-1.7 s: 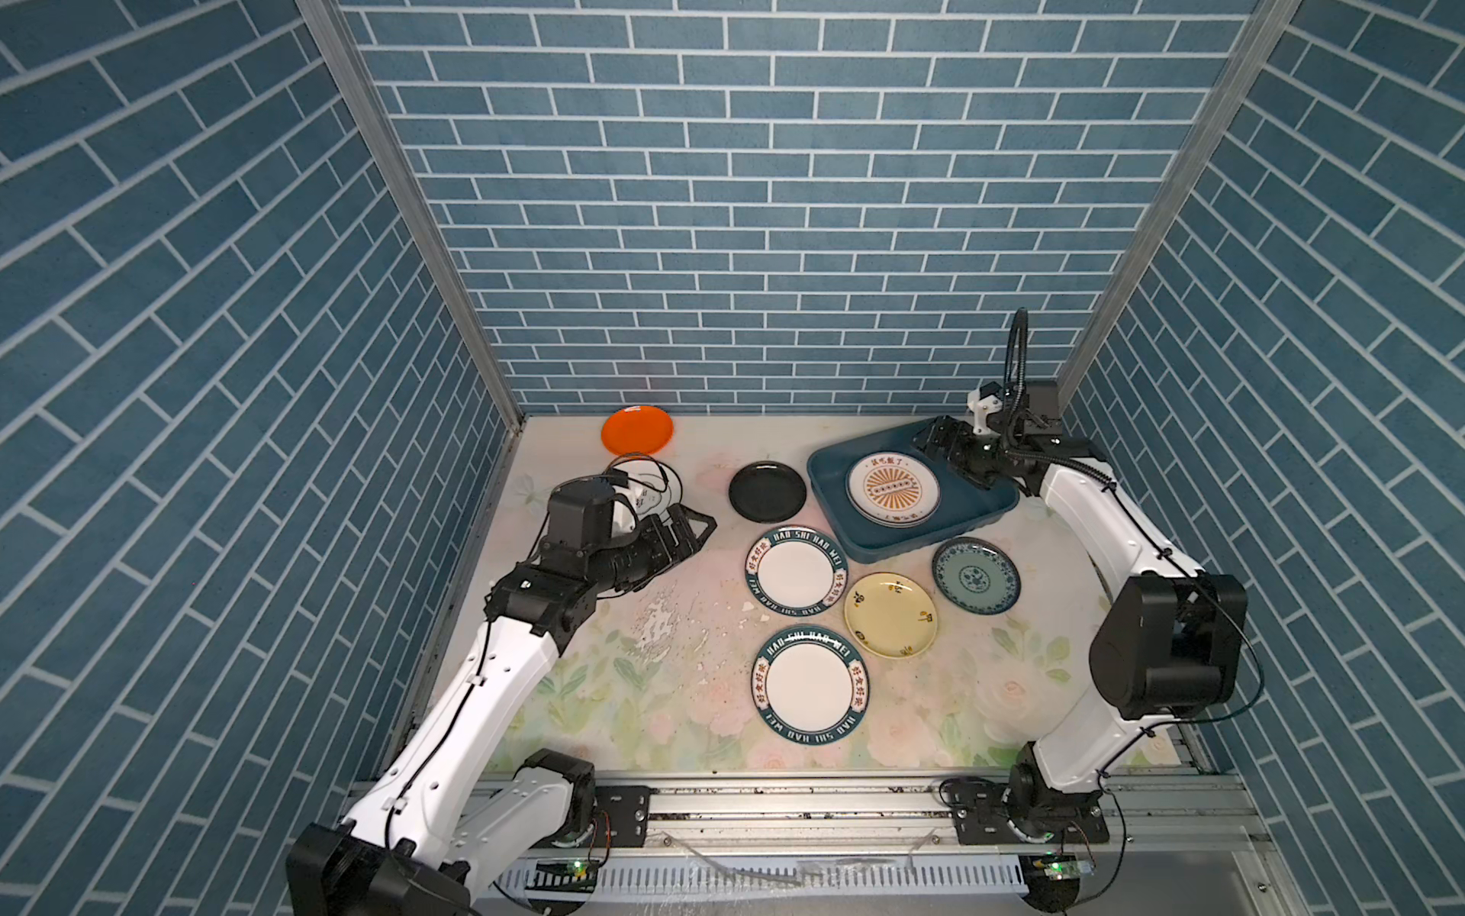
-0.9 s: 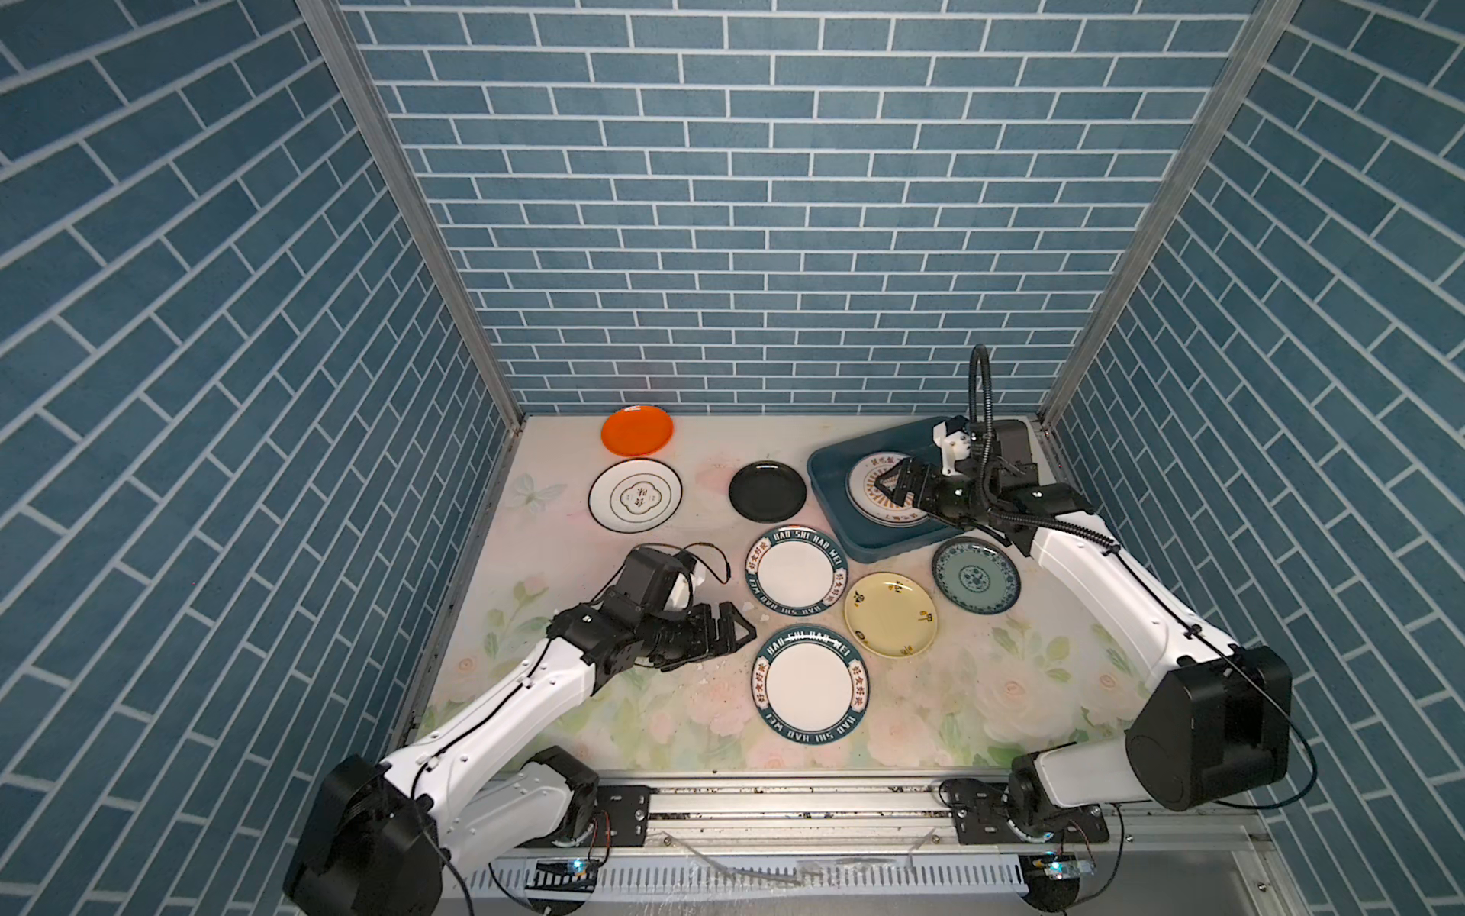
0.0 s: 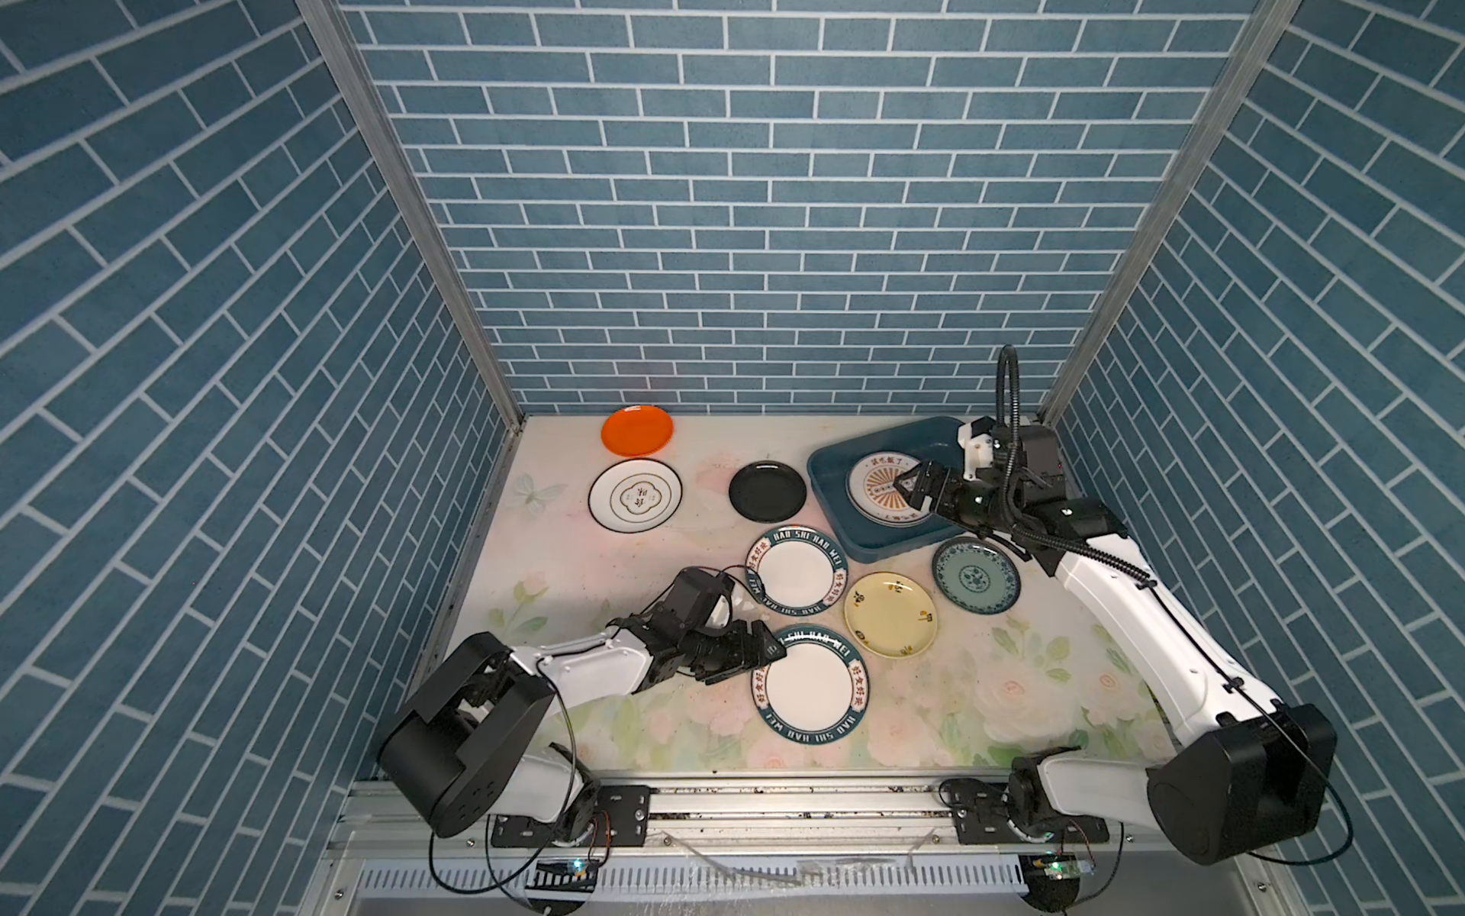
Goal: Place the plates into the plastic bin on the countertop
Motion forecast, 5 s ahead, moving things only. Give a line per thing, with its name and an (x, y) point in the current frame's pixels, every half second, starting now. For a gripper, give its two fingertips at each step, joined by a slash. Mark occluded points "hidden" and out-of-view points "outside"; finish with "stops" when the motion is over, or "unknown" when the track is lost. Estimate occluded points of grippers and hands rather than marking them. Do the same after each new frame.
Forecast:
white plate with green lettered rim: (810, 685) (819, 682) (829, 679) (824, 680) (808, 663) (792, 639) (783, 590) (782, 539) (790, 502) (805, 476) (822, 455)
robot's left gripper: (749, 668)/(785, 655) (767, 667)/(782, 662) (778, 661)/(781, 660) (776, 656)/(778, 655) (763, 645)/(766, 645) (742, 619)/(745, 619) (725, 586)/(728, 585) (720, 531)/(722, 530) (734, 489)/(736, 488) (746, 465)/(748, 463) (769, 448)/(771, 446)
robot's right gripper: (897, 482)/(940, 501) (901, 484)/(945, 504) (900, 485)/(943, 505) (900, 484)/(943, 504) (899, 481)/(942, 500) (895, 465)/(941, 486) (892, 460)/(939, 480) (891, 453)/(936, 473) (879, 435)/(918, 456) (872, 439)/(907, 461) (872, 440)/(896, 457)

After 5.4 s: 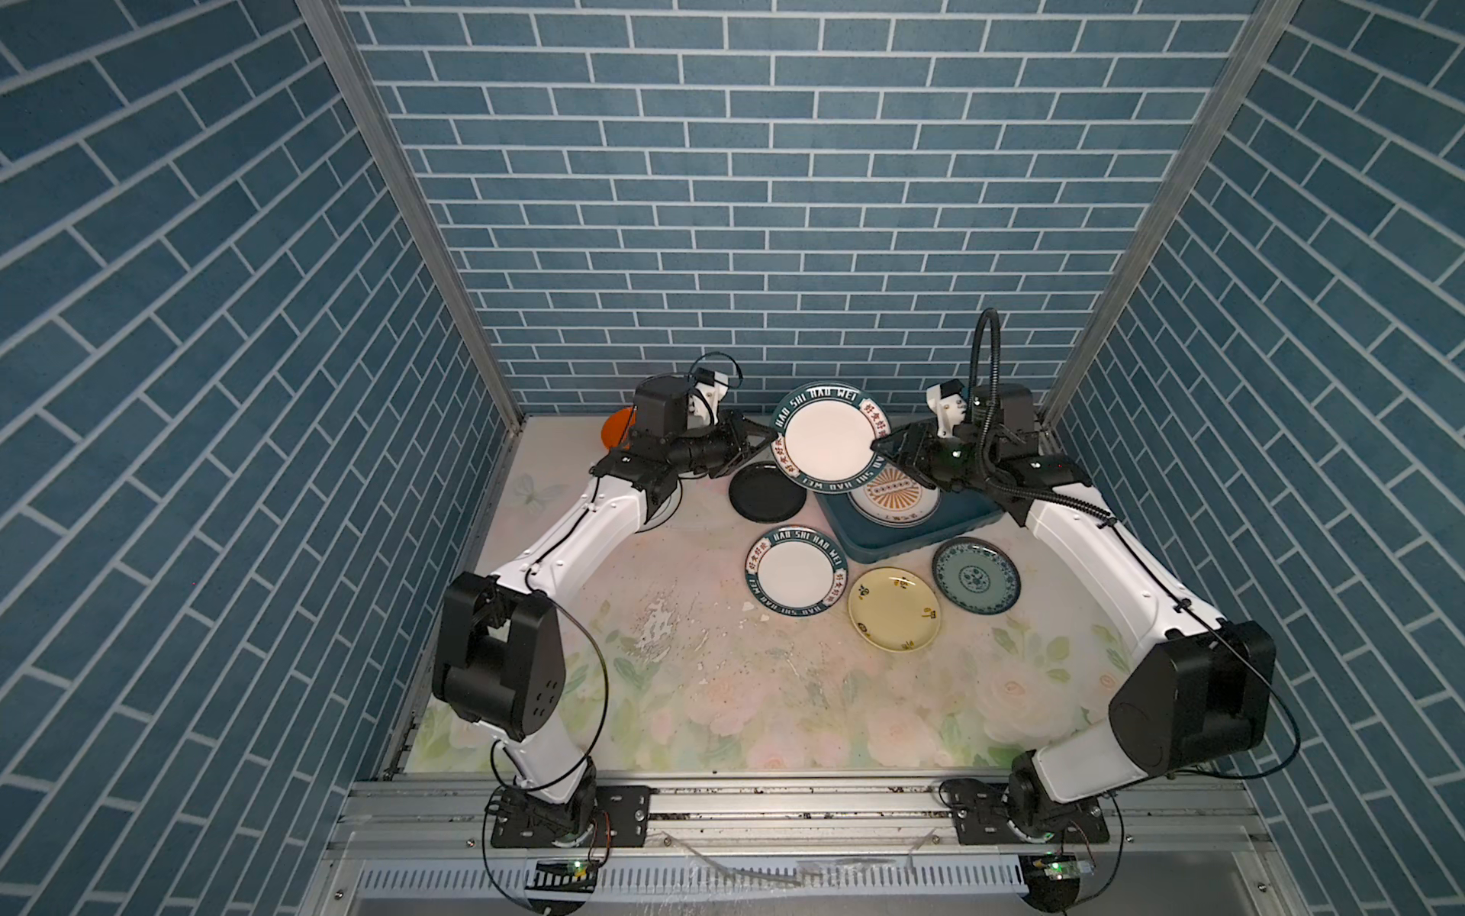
white plate with green lettered rim: (831, 440) (835, 440) (838, 444) (857, 442) (882, 448) (884, 457) (884, 467) (884, 479) stops
robot's left gripper: (775, 435)/(777, 433) (779, 433)/(780, 431) (767, 440)/(790, 420) (739, 430)/(776, 410) (734, 423)/(773, 409) (722, 433)/(764, 421) (706, 444)/(752, 431) (698, 446)/(745, 433) (692, 452)/(740, 438) stops
robot's right gripper: (873, 445)/(888, 456) (879, 446)/(881, 448) (883, 451)/(884, 452) (900, 449)/(902, 451) (924, 458)/(926, 460) (926, 467)/(927, 469) (924, 475)/(926, 476) (922, 486)/(924, 487) stops

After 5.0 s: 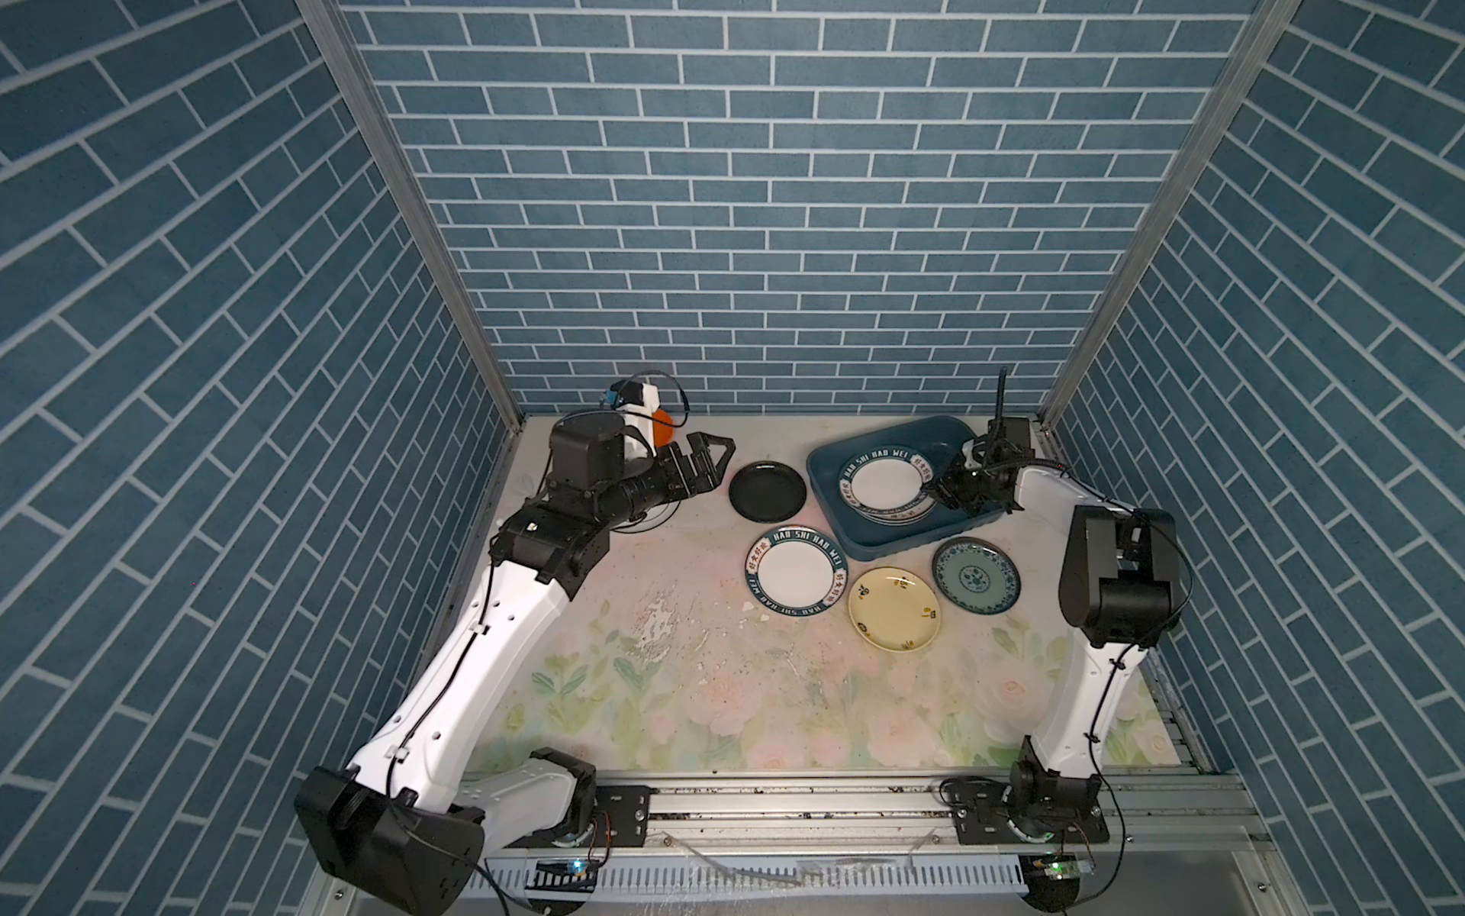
robot's left gripper: (684, 459)/(734, 445) (675, 465)/(725, 451) (667, 471)/(718, 454) (634, 503)/(682, 471) (607, 534)/(642, 491) (588, 547)/(617, 502) (598, 555)/(622, 513) (603, 555)/(623, 517) (606, 543)/(621, 510) (610, 534)/(621, 508) (614, 531)/(619, 516)
robot's right gripper: (924, 488)/(925, 490) (926, 492)/(934, 500) (921, 481)/(946, 503) (931, 449)/(963, 473) (893, 432)/(931, 453) (849, 431)/(888, 447) stops

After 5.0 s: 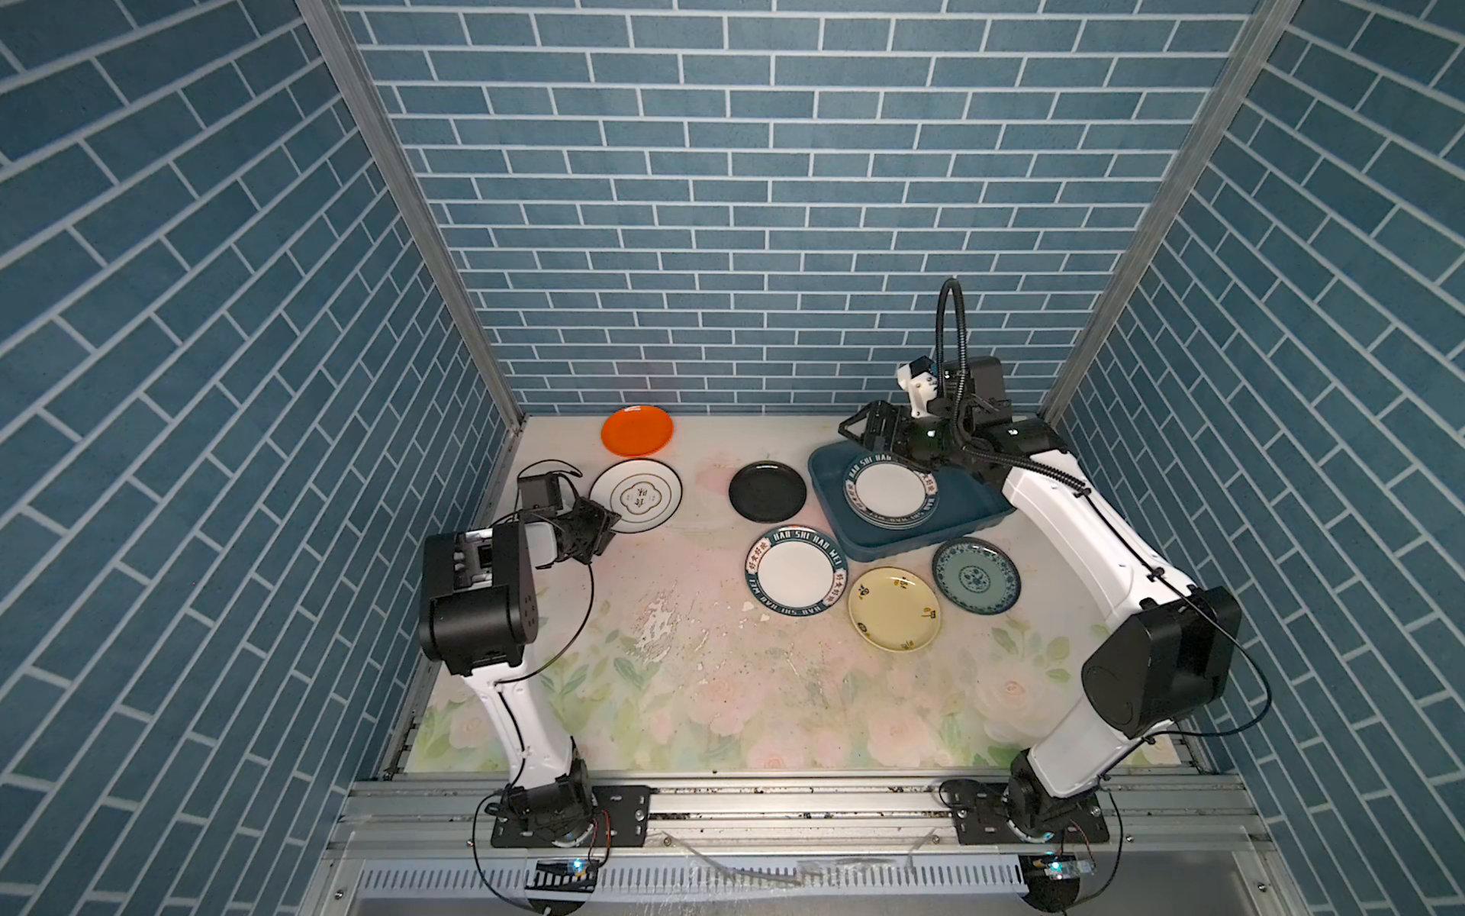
white plate with thin dark outline: (634, 495) (637, 493) (641, 490) (641, 491) (641, 490) (639, 467) (658, 452) (696, 441) (728, 432) (749, 429) (769, 426)
robot's left gripper: (614, 531)/(619, 516) (616, 529)/(618, 523) (617, 521)/(618, 518) (617, 520)/(618, 517) (616, 524)/(617, 521) (614, 497)/(615, 494) (629, 485)/(630, 482) (666, 471)/(667, 469) (697, 462)/(699, 459) (724, 459)/(726, 456) (732, 454)/(733, 451)
robot's right gripper: (841, 428)/(880, 446) (832, 431)/(871, 449) (792, 443)/(831, 457) (773, 449)/(813, 462) (771, 448)/(809, 461) (770, 452)/(808, 465) (773, 440)/(810, 452) (777, 442)/(813, 455) (788, 445)/(820, 456) (802, 442)/(828, 455) (811, 437)/(827, 447)

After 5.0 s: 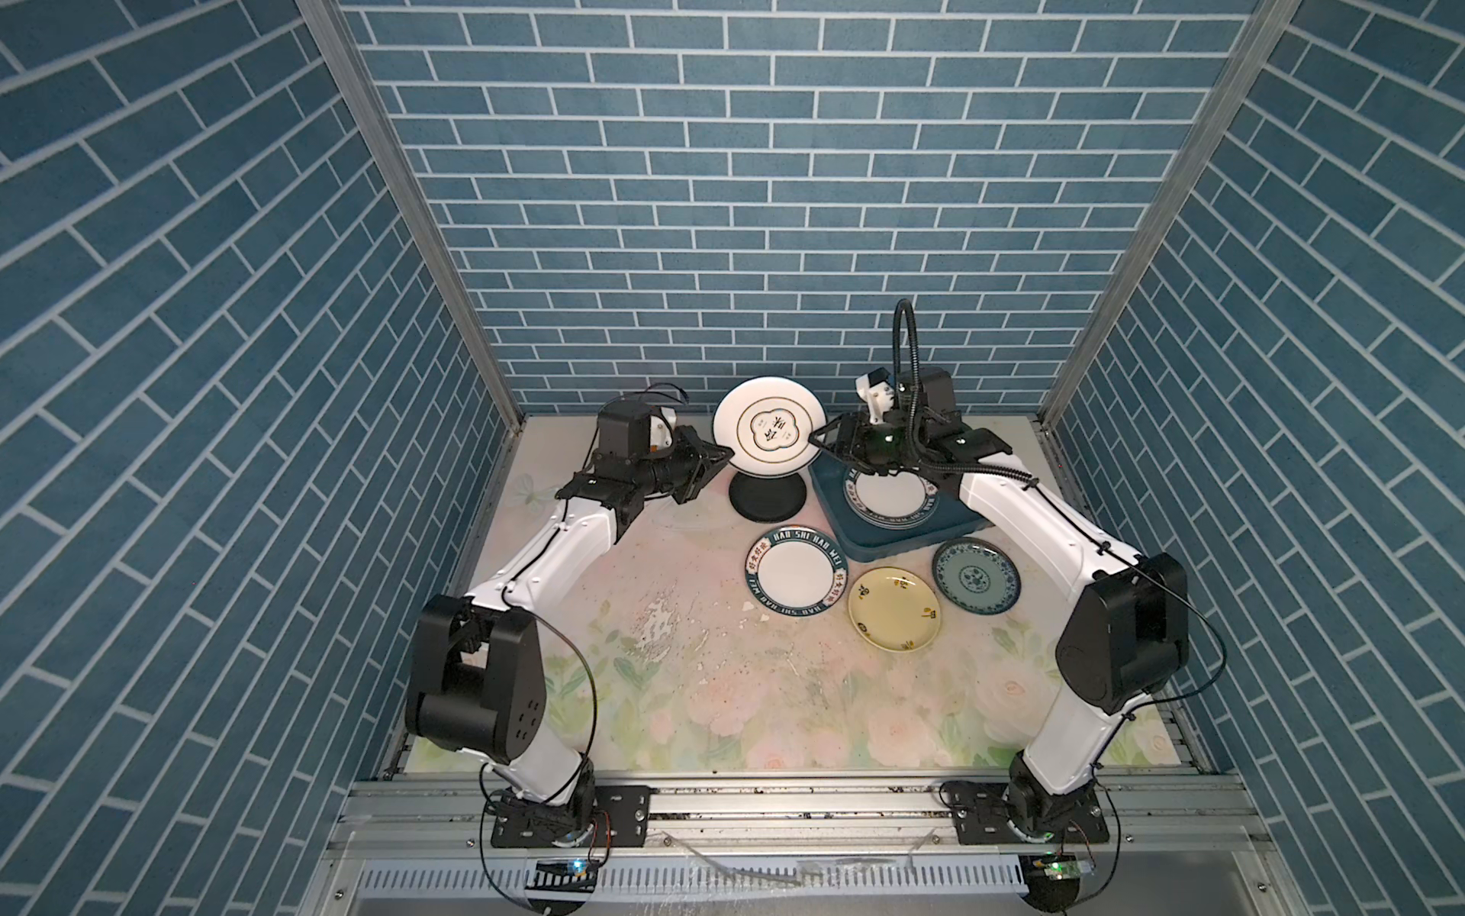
white plate with thin dark outline: (769, 426) (772, 423) (773, 420) (774, 423) (776, 428) (791, 429) (818, 435) (846, 447) (874, 458) (885, 464) (890, 471)
robot's left gripper: (732, 454)/(733, 451) (734, 453)/(735, 450) (736, 451)/(737, 448) (734, 453)/(740, 442) (726, 460)/(740, 436) (716, 465)/(744, 428) (721, 444)/(749, 410) (740, 446)/(771, 420) stops
robot's right gripper: (811, 437)/(827, 447) (817, 436)/(822, 440) (820, 435)/(821, 436) (819, 435)/(820, 437) (824, 437)/(825, 438) (837, 437)/(839, 438) (861, 442)/(862, 444) (879, 451)/(880, 453) (915, 471)/(917, 473) (930, 476)/(931, 478) (929, 489)/(931, 491)

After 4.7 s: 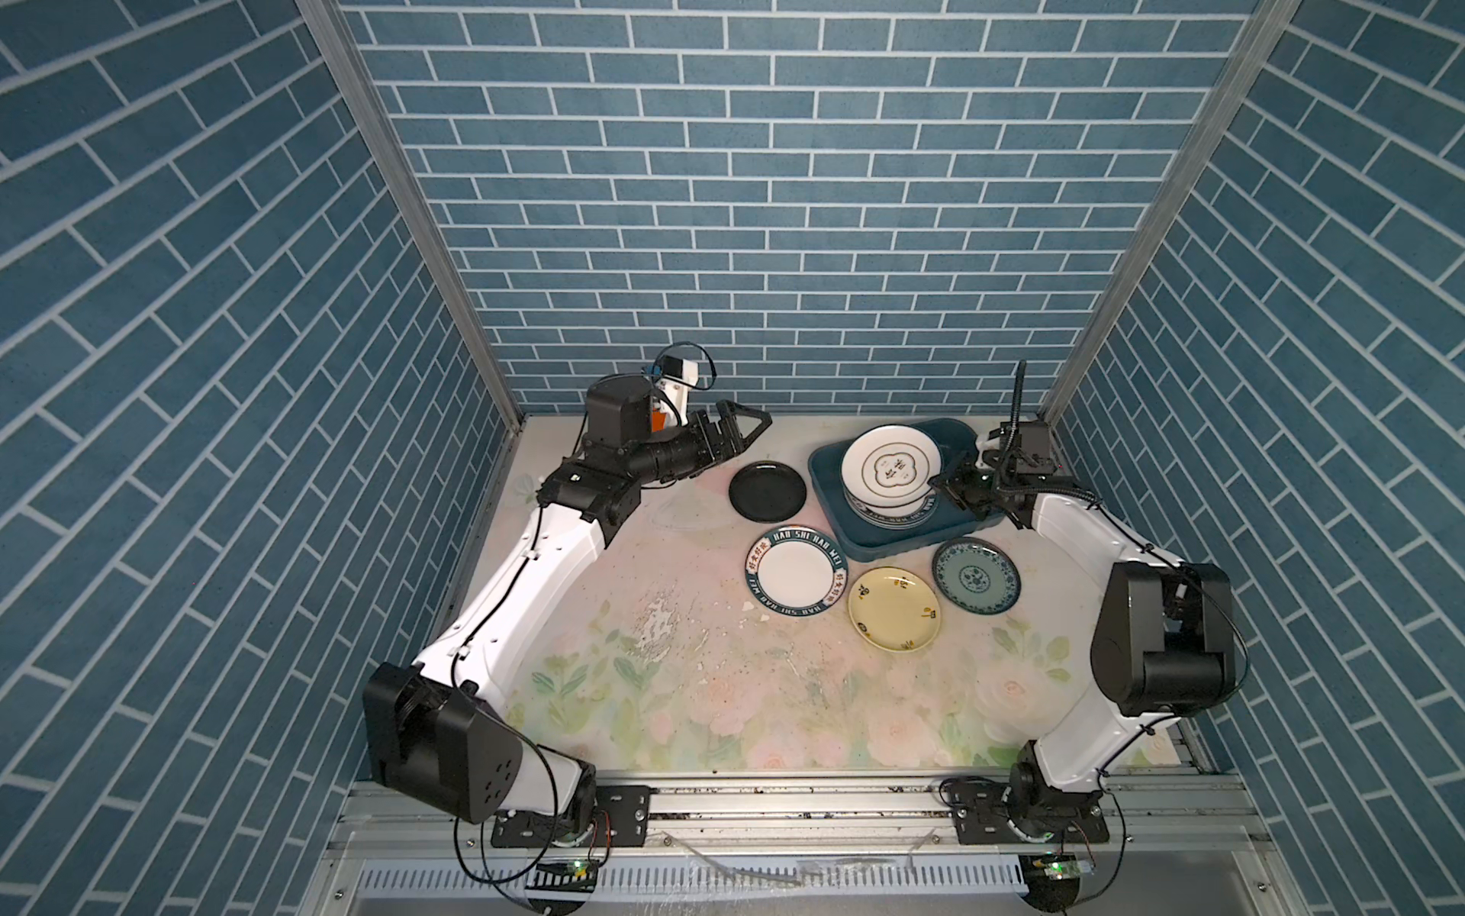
robot's left gripper: (734, 439)/(770, 419) (729, 444)/(767, 423) (731, 443)/(769, 422) (735, 444)/(773, 423) (737, 445)/(775, 424) (737, 445)/(775, 424) (733, 453)/(773, 432) (717, 488)/(760, 466) (705, 549)/(749, 528) (717, 582)/(757, 560) (732, 592)/(766, 570)
robot's right gripper: (931, 481)/(933, 482) (928, 488)/(929, 490) (928, 489)/(930, 491) (927, 491)/(928, 492) (923, 488)/(929, 496) (918, 479)/(937, 500) (925, 464)/(949, 488) (903, 454)/(933, 474) (856, 484)/(890, 498) (855, 498)/(890, 511) (861, 502)/(898, 515)

